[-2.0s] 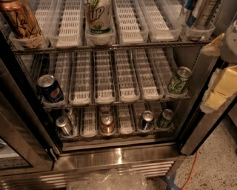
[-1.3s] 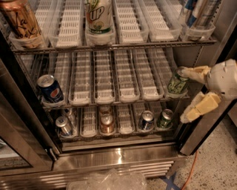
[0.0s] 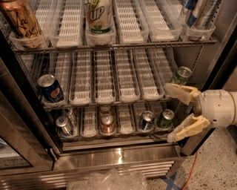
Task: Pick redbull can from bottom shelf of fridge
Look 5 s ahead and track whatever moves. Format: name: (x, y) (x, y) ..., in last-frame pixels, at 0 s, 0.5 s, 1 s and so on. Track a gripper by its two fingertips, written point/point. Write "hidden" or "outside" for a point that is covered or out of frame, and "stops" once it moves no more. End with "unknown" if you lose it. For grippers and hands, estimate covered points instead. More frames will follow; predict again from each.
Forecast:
robot gripper with yellow fingers: (166, 86)/(168, 140) (160, 81)/(163, 137) (152, 86)/(153, 141) (140, 95)/(137, 148) (125, 111)/(121, 159) (112, 126)/(108, 169) (107, 129)/(98, 171) (102, 131)/(92, 171) (101, 132)/(87, 169) (100, 131)/(84, 166) (95, 129)/(75, 161)

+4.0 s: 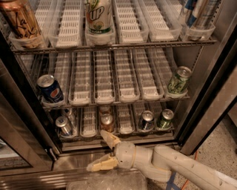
robot gripper with yellow fingers: (101, 132)/(87, 169) (100, 131)/(84, 166) (95, 129)/(75, 161) (87, 125)/(64, 155) (84, 123)/(60, 152) (84, 122)/(60, 150) (86, 122)/(60, 149) (88, 122)/(60, 148) (82, 122)/(54, 152) (78, 122)/(49, 154) (80, 122)/(51, 153)

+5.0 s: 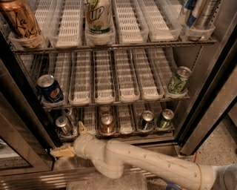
silver and blue Red Bull can: (64, 126) (64, 126) (64, 126) (64, 126) (63, 126) (63, 127) (63, 127) (61, 128) (60, 131) stops
silver and blue Red Bull can: (70, 117) (68, 117) (67, 117) (63, 117) (61, 117) (60, 117) (59, 117) (59, 117) (60, 117) (60, 117) (60, 119)
robot gripper with yellow fingers: (80, 122)/(51, 153) (75, 119)/(46, 150) (74, 119)/(45, 149) (70, 118)/(41, 148) (68, 117)/(41, 145) (68, 117)/(43, 142) (67, 117)/(44, 138) (66, 119)/(45, 138) (63, 120)/(46, 137) (62, 120)/(46, 136) (60, 120)/(46, 134)

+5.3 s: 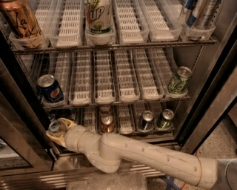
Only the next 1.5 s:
silver and blue Red Bull can: (58, 130) (58, 135) (59, 141) (60, 144)
robot gripper with yellow fingers: (59, 119)/(46, 132) (60, 125)/(47, 138) (61, 130)/(47, 144) (61, 134)/(47, 148)

